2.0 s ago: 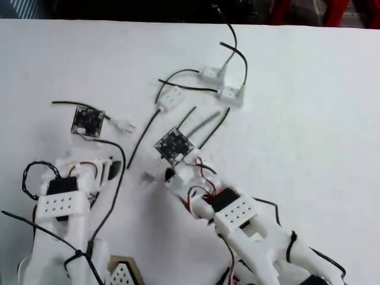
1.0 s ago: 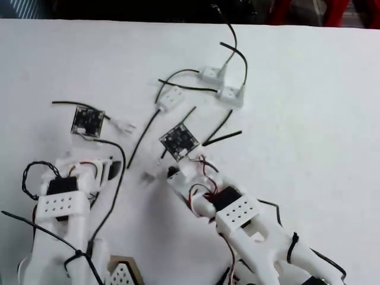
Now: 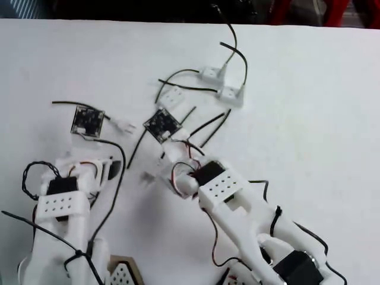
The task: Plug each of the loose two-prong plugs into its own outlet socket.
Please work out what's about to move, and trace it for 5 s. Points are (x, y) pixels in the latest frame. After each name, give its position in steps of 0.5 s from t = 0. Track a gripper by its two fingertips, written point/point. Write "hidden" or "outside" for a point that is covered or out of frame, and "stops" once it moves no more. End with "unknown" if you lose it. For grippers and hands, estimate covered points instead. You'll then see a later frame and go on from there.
white outlet socket with black cord: (188, 160) (188, 162) (208, 151) (218, 138) (224, 126) (230, 113) stops
white two-prong plug with black cord: (176, 153) (174, 153) (199, 140) (210, 129) (217, 119) (224, 108) stops
white two-prong plug with black cord: (153, 170) (153, 170) (153, 170) (153, 170) (153, 170) (153, 170) (154, 170) (153, 169) (157, 168) (172, 167) (184, 166)
left gripper: (118, 163)/(113, 160) (118, 163)/(113, 160) (118, 163)/(113, 160) (118, 163)/(113, 160) (118, 163)/(113, 160) (118, 163)/(113, 160) (111, 159)/(102, 156) stops
right gripper: (167, 166)/(182, 154) (167, 164)/(180, 153) (194, 152)/(208, 143) (191, 148)/(205, 139) (180, 147)/(195, 137) (169, 145)/(184, 135) (147, 174)/(165, 163) (143, 177)/(161, 164) (149, 175)/(165, 163) (163, 171)/(176, 162) (175, 167)/(185, 162)

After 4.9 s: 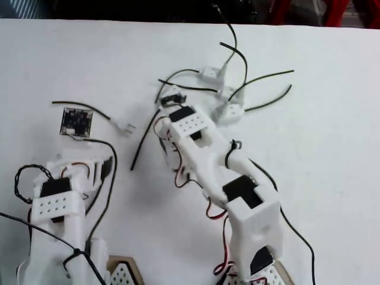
white two-prong plug with black cord: (184, 166) (184, 166) (186, 168) (183, 163) (178, 154) (175, 151) (169, 156) (173, 159) (180, 151) (205, 131) (227, 115)
left gripper: (111, 159)/(102, 156) (111, 159)/(102, 156) (111, 159)/(102, 156) (111, 159)/(102, 156) (111, 157)/(102, 154) (112, 147)/(100, 145) (138, 128)/(119, 123) (169, 139)/(144, 128) (160, 139)/(132, 129) (156, 129)/(132, 118) (165, 119)/(145, 105)
right gripper: (175, 167)/(185, 162) (175, 167)/(185, 162) (178, 169)/(188, 164) (176, 165)/(186, 160) (172, 159)/(182, 153) (168, 152)/(180, 147) (163, 155)/(175, 150) (165, 155)/(177, 150) (170, 144)/(183, 141) (195, 122)/(208, 124) (218, 105)/(231, 110)

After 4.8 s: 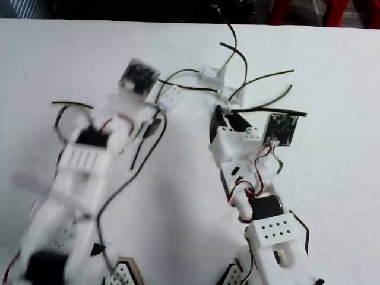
white two-prong plug with black cord: (226, 115) (227, 114) (228, 113) (228, 113) (227, 114) (226, 115) (226, 115) (226, 115) (226, 115) (224, 116) (214, 123)
white outlet socket with black cord: (170, 99) (170, 99) (170, 99) (169, 95) (168, 91) (168, 92) (167, 96) (166, 108) (157, 118) (151, 132) (151, 145)
left gripper: (161, 120)/(141, 107) (170, 118)/(151, 103) (180, 116)/(162, 100) (173, 116)/(160, 103) (165, 120)/(151, 107) (159, 123)/(145, 111) (156, 124)/(146, 116) (150, 129)/(146, 124) (142, 139)/(137, 134) (135, 158)/(129, 151) (139, 167)/(129, 158)
right gripper: (218, 106)/(230, 110) (219, 105)/(231, 110) (220, 105)/(232, 110) (220, 105)/(232, 110) (219, 105)/(231, 111) (218, 106)/(230, 111) (218, 106)/(230, 111) (218, 106)/(230, 111) (218, 106)/(230, 111) (216, 107)/(228, 112) (206, 114)/(218, 118)

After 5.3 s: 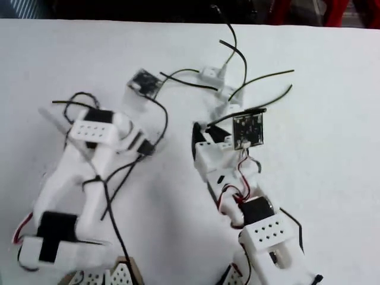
white two-prong plug with black cord: (224, 108) (224, 108) (224, 108) (224, 108) (224, 108) (224, 108) (224, 108) (224, 108) (224, 108) (226, 108) (232, 107)
white two-prong plug with black cord: (204, 130) (217, 124) (212, 126) (207, 128) (187, 137) (168, 140) (163, 142) (165, 141) (167, 141) (171, 136) (203, 112)
white outlet socket with black cord: (152, 147) (154, 148) (156, 149) (157, 150) (157, 150) (157, 150) (157, 149) (157, 149) (157, 149) (164, 145) (195, 120)
left gripper: (150, 151)/(138, 141) (163, 152)/(150, 141) (153, 149)/(140, 139) (143, 145)/(130, 137) (119, 151)/(109, 148) (111, 159)/(103, 156) stops
right gripper: (197, 123)/(210, 125) (209, 117)/(221, 119) (205, 119)/(217, 121) (200, 121)/(213, 122) (179, 130)/(192, 128) (161, 136)/(173, 133) (157, 139)/(168, 135) (160, 138)/(170, 135) (161, 138)/(172, 135) (166, 136)/(177, 132) (195, 111)/(208, 108)

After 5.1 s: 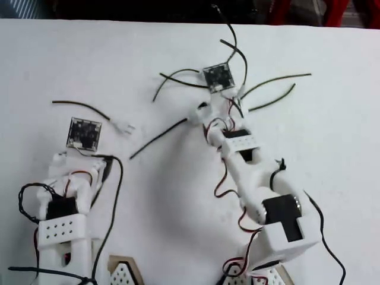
white outlet socket with black cord: (235, 113) (238, 118) (241, 123) stops
white two-prong plug with black cord: (233, 107) (235, 123) (237, 138) stops
white two-prong plug with black cord: (122, 125) (122, 125) (122, 125) (122, 125) (121, 126) (123, 130) (131, 141) (139, 147) (137, 148) (148, 154) (169, 163)
left gripper: (112, 160)/(104, 158) (102, 153)/(93, 152) (91, 145)/(82, 145) (86, 153)/(77, 154) (82, 160)/(74, 161) (86, 162)/(77, 163) (90, 166)/(82, 166) stops
right gripper: (201, 106)/(214, 103) (183, 132)/(198, 125) (166, 158)/(182, 148) (133, 151)/(149, 139) (109, 144)/(124, 130) (119, 141)/(131, 129) (130, 148)/(139, 139) (139, 153)/(147, 146) (136, 155)/(144, 147) (147, 161)/(154, 154) (168, 170)/(176, 163)

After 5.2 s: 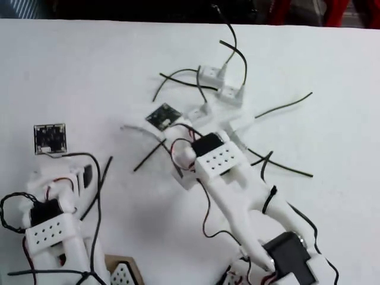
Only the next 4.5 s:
white two-prong plug with black cord: (178, 166) (172, 168) (170, 163) (170, 159) (175, 155) (180, 154) (178, 156) (177, 159) (177, 162) (177, 164)
right gripper: (177, 173)/(185, 167) (169, 175)/(178, 169) (169, 171)/(177, 165) (169, 167)/(178, 160) (173, 163)/(182, 157) (178, 162)/(187, 155) (176, 162)/(184, 155) (174, 164)/(182, 158) (174, 167)/(182, 161) (174, 170)/(182, 163)

